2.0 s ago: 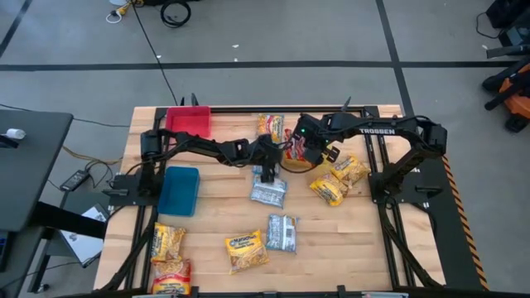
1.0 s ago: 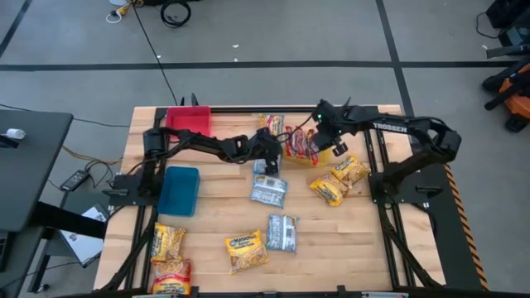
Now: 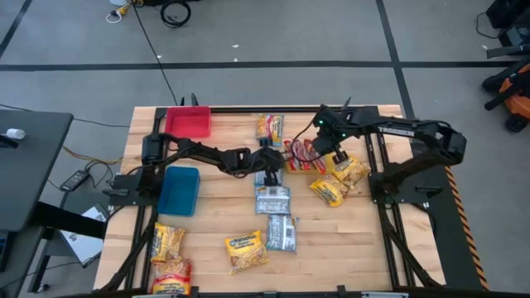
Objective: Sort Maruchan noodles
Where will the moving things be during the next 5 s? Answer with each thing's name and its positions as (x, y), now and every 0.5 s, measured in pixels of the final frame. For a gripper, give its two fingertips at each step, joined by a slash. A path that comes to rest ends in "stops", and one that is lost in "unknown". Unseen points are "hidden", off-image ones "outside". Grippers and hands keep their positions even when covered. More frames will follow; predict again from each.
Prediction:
robot's right gripper: (320, 150)/(318, 145) (316, 156)/(321, 150) (313, 163)/(318, 157) (318, 152)/(318, 152) (320, 153)/(320, 153) (312, 157)/(312, 157) (312, 152)/(314, 151) (305, 128)/(310, 127) (306, 144)/(307, 143) (318, 149)/(319, 149) (316, 134)/(317, 134)

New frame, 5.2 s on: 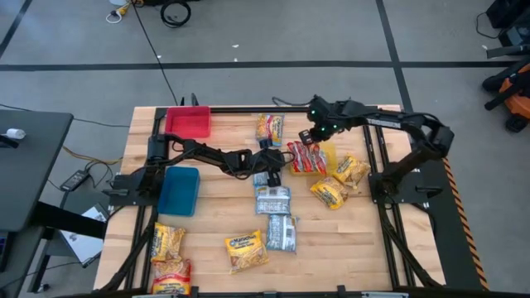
yellow plastic bin: (313, 160) (316, 169) (316, 170) (318, 170) (319, 168) (319, 166) stops
red noodle packet: (295, 157) (297, 168) (297, 168) (300, 167) (301, 165) stops
red noodle packet: (305, 156) (308, 167) (308, 167) (310, 167) (311, 164) (310, 162) stops
red noodle packet: (318, 158) (322, 169) (323, 169) (326, 170) (327, 167) (325, 165) (322, 161) stops
yellow noodle packet: (330, 192) (331, 203) stops
robot's left gripper: (284, 158)/(285, 161) (283, 159)/(284, 161) (286, 167)/(286, 169) (287, 167)/(287, 169) (287, 163)/(288, 166) (294, 165)/(294, 168) (297, 167)/(297, 170) (297, 165)/(297, 168) (296, 161)/(296, 164) (267, 171)/(267, 174) (215, 258)/(215, 261)
robot's right gripper: (312, 139)/(312, 139) (314, 152)/(314, 151) (316, 155)/(316, 155) (317, 156)/(317, 156) (334, 158)/(335, 155) (336, 176)/(336, 175) (327, 168)/(327, 167) (336, 162)/(336, 161) (328, 165)/(328, 165) (337, 162)/(337, 162) (310, 180)/(310, 180)

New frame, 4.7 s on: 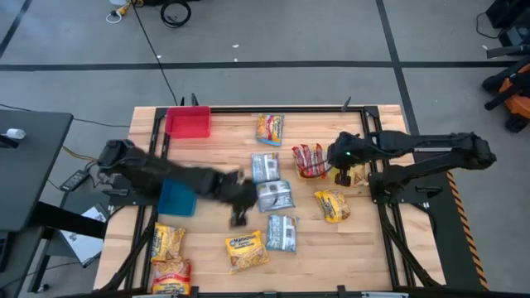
red noodle packet: (171, 277) (171, 277) (171, 277) (174, 268) (177, 263) (224, 267) (264, 236) (277, 205) (281, 191) (281, 187) (282, 180)
yellow noodle packet: (247, 252) (247, 252) (247, 252) (247, 252) (247, 252) (247, 252) (256, 239) stops
yellow noodle packet: (168, 243) (168, 243) (168, 243) (169, 235) stops
robot's left gripper: (249, 203)/(249, 206) (196, 275)/(197, 280) (168, 287)/outside (175, 274)/(174, 288) (181, 273)/(181, 273) (222, 270)/(222, 270) (265, 233)/(265, 234) (280, 200)/(280, 200) (280, 190)/(280, 190) (281, 185)/(281, 185) (283, 178)/(283, 178)
robot's right gripper: (328, 164)/(328, 163) (301, 194)/(301, 194) (298, 198)/(298, 197) (299, 197)/(299, 197) (300, 201)/(300, 200) (303, 213)/(303, 213) (313, 220)/(311, 216) (309, 216)/(308, 206) (293, 200)/(295, 191) (287, 186)/(291, 180) (286, 175)/(287, 173)

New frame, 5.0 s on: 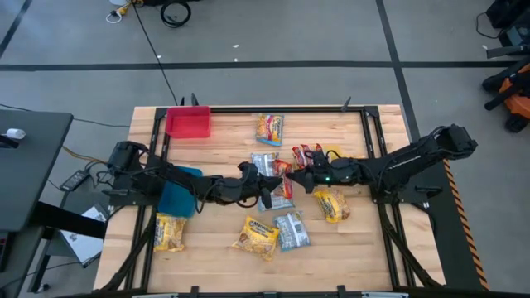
red noodle packet: (282, 180) (304, 170) (325, 160) (337, 155) (335, 158) stops
yellow noodle packet: (332, 205) (332, 205) (332, 205) (332, 205) (332, 205) (332, 205) (332, 205) (332, 205) (331, 206) (330, 204) (311, 211)
robot's left gripper: (283, 178)/(283, 178) (279, 172)/(281, 179) (264, 170)/(268, 179) (274, 166)/(278, 174) (274, 166)/(278, 174) (277, 161)/(281, 169) (267, 171)/(270, 181) (266, 197)/(266, 209) (266, 199)/(266, 211) (264, 199)/(265, 211) (261, 199)/(260, 211)
robot's right gripper: (286, 175)/(287, 173) (288, 166)/(288, 166) (338, 149)/(339, 149) (336, 153)/(337, 152) (334, 160)/(334, 160) (334, 158)/(336, 158) (338, 146)/(344, 143) (315, 202)/(317, 195) (335, 223)/(334, 211) (336, 216)/(334, 208) (325, 217)/(325, 217)

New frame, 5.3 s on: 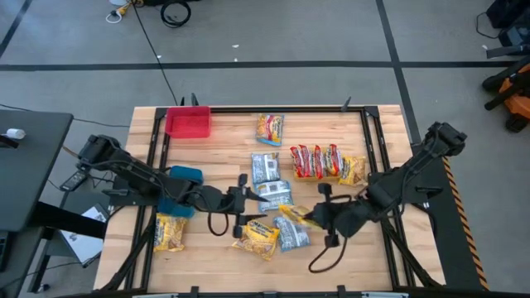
blue plastic bin: (181, 192) (181, 192) (181, 192) (181, 192) (181, 192) (181, 192) (184, 193) (189, 193) (193, 194) (201, 201) (210, 208)
yellow noodle packet: (300, 216) (293, 215) (286, 213) (282, 209) (232, 195) (191, 180) (186, 183) (189, 189) (191, 196) (193, 209) (198, 220)
robot's left gripper: (270, 202)/(269, 216) (285, 202)/(282, 222) (287, 203)/(283, 223) (285, 198)/(283, 209) (241, 184)/(240, 194) (177, 169)/(178, 178) (183, 178)/(184, 186) (193, 187)/(196, 194) (191, 196)/(192, 203) (193, 204)/(191, 212) (203, 218)/(199, 226)
robot's right gripper: (304, 217)/(304, 217) (290, 215)/(290, 215) (285, 209)/(285, 209) (280, 207)/(279, 205) (296, 198)/(295, 189) (290, 201)/(290, 193) (290, 214)/(289, 205) (291, 216)/(290, 207) (294, 217)/(293, 209) (293, 216)/(292, 208) (259, 231)/(258, 222)

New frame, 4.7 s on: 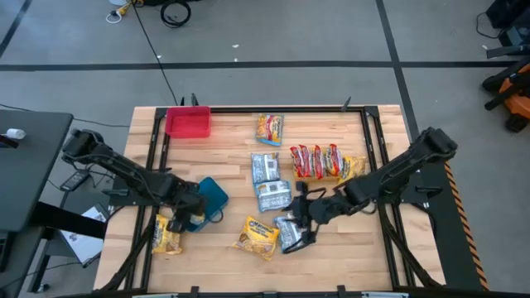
blue plastic bin: (203, 204) (214, 210) (212, 208) (210, 207) stops
yellow noodle packet: (191, 216) (203, 222) (203, 222) (201, 222) (200, 223) (198, 221) (198, 221) (198, 221) hidden hidden (196, 220)
yellow noodle packet: (257, 238) (257, 238) (257, 238) (257, 238) (257, 238) (257, 238) (257, 238) (258, 235) (261, 231) stops
robot's left gripper: (193, 211)/(190, 219) (208, 216)/(205, 224) (209, 216)/(205, 224) (205, 214)/(201, 228) (200, 217)/(197, 231) (245, 224)/(245, 239) (258, 201)/(257, 214) (250, 217)/(247, 230) (244, 231)/(238, 243) (257, 222)/(247, 224) (263, 238)/(254, 242)
robot's right gripper: (283, 221)/(282, 212) (248, 228)/(247, 220) (235, 205)/(235, 198) (234, 198)/(235, 191) (237, 201)/(237, 194) (272, 226)/(270, 220) (281, 263)/(279, 257) (273, 252)/(271, 247) (279, 216)/(279, 211) (289, 231)/(288, 225) (293, 230)/(293, 225)

